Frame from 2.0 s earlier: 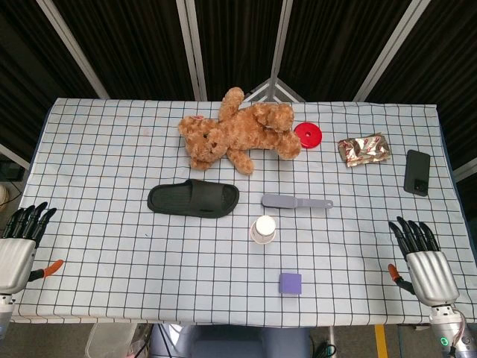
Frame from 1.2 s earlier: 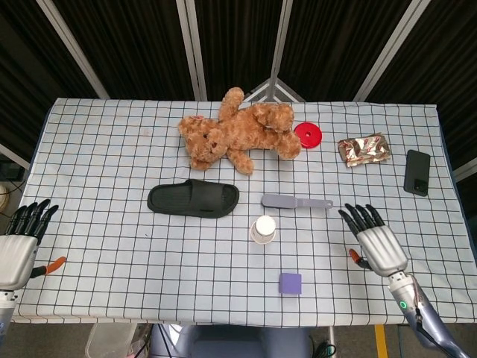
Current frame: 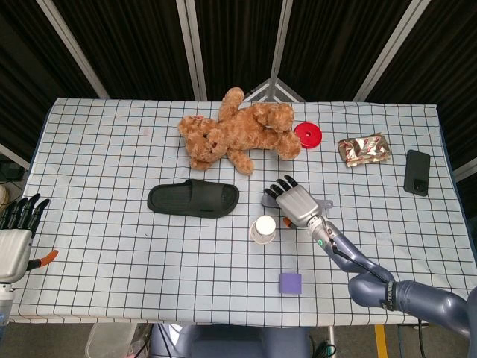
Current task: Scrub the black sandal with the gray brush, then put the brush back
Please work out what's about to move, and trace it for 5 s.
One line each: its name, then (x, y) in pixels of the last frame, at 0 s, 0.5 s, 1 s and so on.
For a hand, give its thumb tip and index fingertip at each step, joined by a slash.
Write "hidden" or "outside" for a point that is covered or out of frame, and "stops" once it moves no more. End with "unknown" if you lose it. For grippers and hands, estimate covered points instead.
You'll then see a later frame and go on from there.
gray brush: (296, 202) (296, 202) (296, 202) (296, 202) (296, 201) (292, 200) (282, 199) (266, 201) (241, 202) (232, 200) (219, 201)
left robot hand: (57, 251)/(49, 199) (57, 250)/(50, 198) (57, 249)/(49, 198) (57, 250)/(50, 199) (57, 251)/(49, 199) (56, 251)/(49, 199) (63, 254)/(59, 202) (81, 260)/(83, 209) (134, 250)/(150, 207) (154, 237)/(168, 201) (143, 238)/(155, 202)
right robot hand: (285, 219)/(265, 190) (285, 214)/(268, 189) (283, 211)/(267, 188) (283, 210)/(269, 189) (283, 210)/(269, 189) (278, 209)/(266, 189) (266, 208)/(256, 188) (252, 212)/(240, 192) (227, 213)/(215, 193) (218, 211)/(205, 191) (204, 212)/(192, 191)

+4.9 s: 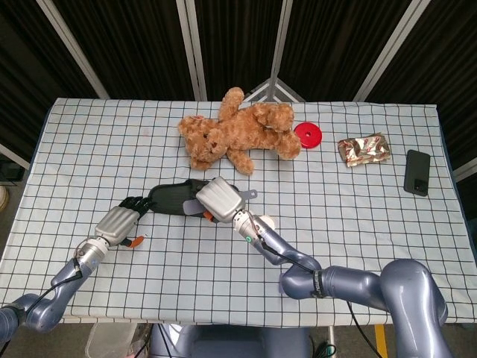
gray brush: (219, 201) (217, 200) (207, 207) (210, 203) (215, 198) (215, 201) (210, 204) (226, 193) (231, 189) (261, 182) (324, 171)
black sandal: (193, 198) (193, 198) (189, 198) (189, 197) (189, 195) (188, 194) (186, 193) (183, 190) stops
left robot hand: (143, 238)/(154, 202) (145, 236)/(156, 202) (140, 237)/(151, 203) (141, 238)/(151, 203) (142, 238)/(152, 204) (142, 239)/(152, 204) (140, 238)/(150, 204) (138, 238)/(149, 204) (139, 239)/(151, 203) (142, 247)/(153, 198) (116, 258)/(125, 209)
right robot hand: (205, 213)/(193, 191) (202, 211)/(190, 189) (194, 218)/(181, 199) (196, 213)/(184, 194) (201, 209)/(190, 189) (201, 212)/(190, 192) (196, 214)/(186, 194) (212, 201)/(202, 183) (217, 198)/(206, 179) (246, 192)/(235, 171) (306, 177)/(298, 155)

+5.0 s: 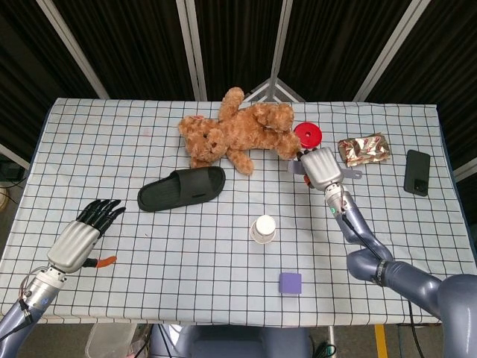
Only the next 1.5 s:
gray brush: (324, 171) (336, 196) (341, 211) (340, 215)
right robot hand: (306, 177)/(298, 155) (318, 202)/(311, 180) (326, 215)/(314, 190) (327, 221)/(311, 190)

